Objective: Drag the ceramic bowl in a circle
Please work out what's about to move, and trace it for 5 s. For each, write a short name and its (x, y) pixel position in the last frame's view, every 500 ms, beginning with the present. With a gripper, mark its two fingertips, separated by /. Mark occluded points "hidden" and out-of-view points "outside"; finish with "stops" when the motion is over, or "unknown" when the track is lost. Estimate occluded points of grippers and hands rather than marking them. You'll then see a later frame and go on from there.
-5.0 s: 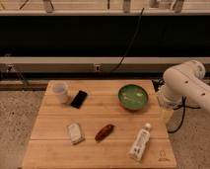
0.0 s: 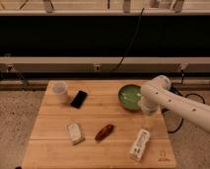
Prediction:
robot's right gripper: (148, 126)/(139, 106) (147, 127)/(138, 107) (146, 126)/(138, 108) (145, 127)/(137, 108) (141, 123)/(136, 112) (139, 121)/(136, 114) (131, 119)/(130, 118) (131, 121)/(127, 114) (146, 115)/(136, 97) (146, 115)/(136, 98) (146, 118)/(136, 101)

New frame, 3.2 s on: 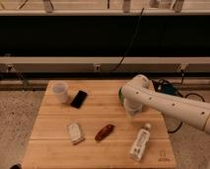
green ceramic bowl: (133, 97) (134, 97) (134, 97) (134, 97) (134, 97) (134, 98) (132, 100) (122, 102) (110, 105) (101, 105) (93, 105)
robot's right gripper: (130, 119)/(129, 118) (137, 119)/(130, 107) (147, 114)/(137, 96) (146, 116)/(136, 99) (146, 119)/(136, 102) (142, 115)/(138, 108) (137, 114)/(136, 112) (127, 116)/(126, 115) (117, 117)/(116, 116) (112, 116)/(110, 115) (102, 115)/(101, 114)

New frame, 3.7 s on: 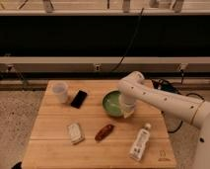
green ceramic bowl: (117, 104) (105, 105) (98, 105) (90, 105) (85, 105) (83, 105) (84, 103) (85, 103) (86, 102) (86, 102) (87, 102)
black smartphone: (79, 99) (79, 99) (78, 99) (77, 99) (73, 98) (71, 97) stops
robot's right gripper: (124, 117)/(122, 115) (113, 118)/(112, 116) (109, 116)/(108, 114) (101, 115)/(100, 113) (95, 114)/(93, 113) (93, 114)/(91, 113) (96, 113)/(94, 112) (98, 113)/(97, 111) (97, 112)/(95, 111) (100, 112)/(98, 111) (99, 112)/(98, 110)

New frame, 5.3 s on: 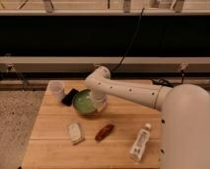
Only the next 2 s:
green ceramic bowl: (88, 102) (92, 101) (94, 100) (95, 99) (97, 99)
robot's right gripper: (98, 111)/(97, 110) (101, 111)/(100, 109) (106, 110)/(104, 109) (105, 109)/(103, 107) (110, 107)/(108, 106)

